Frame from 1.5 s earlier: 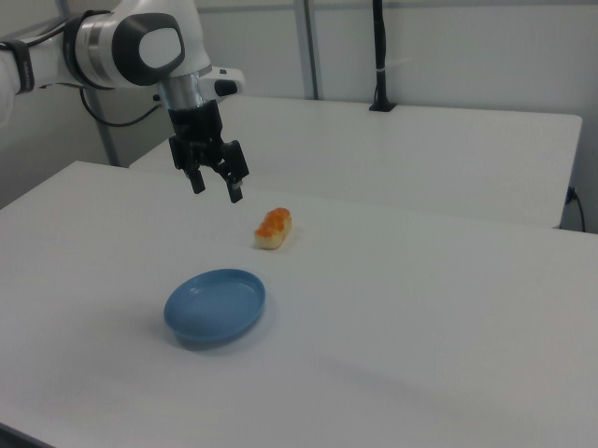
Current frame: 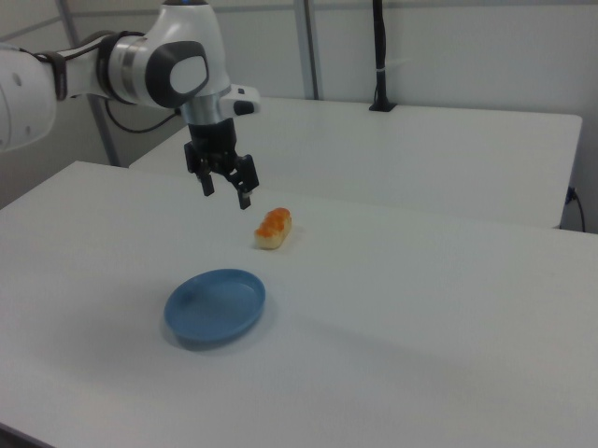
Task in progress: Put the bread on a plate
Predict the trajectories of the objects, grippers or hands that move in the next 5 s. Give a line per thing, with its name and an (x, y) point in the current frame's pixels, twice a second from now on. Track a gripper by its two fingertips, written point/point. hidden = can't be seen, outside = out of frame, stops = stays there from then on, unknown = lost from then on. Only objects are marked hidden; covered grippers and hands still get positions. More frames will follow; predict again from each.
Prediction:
bread roll with orange top: (273, 229) (273, 229) (273, 229) (271, 228) (270, 228) (274, 226) (278, 224) (279, 223) (279, 222) (279, 221) (267, 216)
gripper: (247, 207)/(214, 195) (270, 205)/(237, 196) (280, 219)/(249, 212) (295, 238)/(265, 231) (290, 239)/(261, 233) (293, 233)/(265, 227) (294, 221)/(266, 213) (285, 221)/(257, 213) (289, 226)/(261, 219) (283, 227)/(265, 223) (278, 227)/(261, 223)

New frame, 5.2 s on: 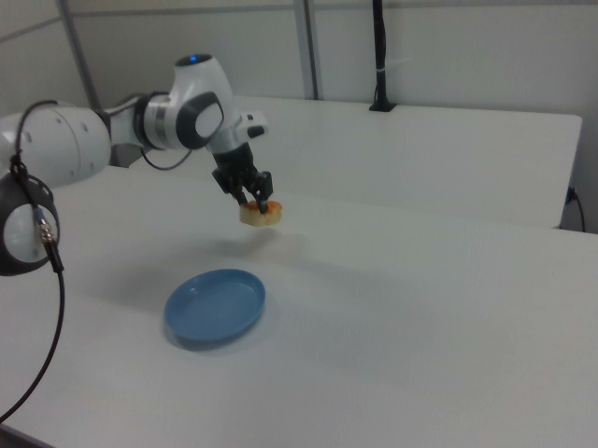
bread roll with orange top: (261, 213) (240, 250) (208, 250) (182, 245) (180, 245) (179, 245) (179, 244) (179, 230) (180, 219) (203, 260) (217, 283)
gripper: (266, 212)/(248, 209) (240, 208)/(218, 205) (231, 220)/(201, 216) (246, 238)/(213, 229) (221, 241)/(193, 231) (203, 234)/(176, 223) (189, 249)/(162, 238) (181, 248)/(170, 244) (181, 229)/(173, 227) (216, 283)/(204, 282) (242, 290)/(210, 287)

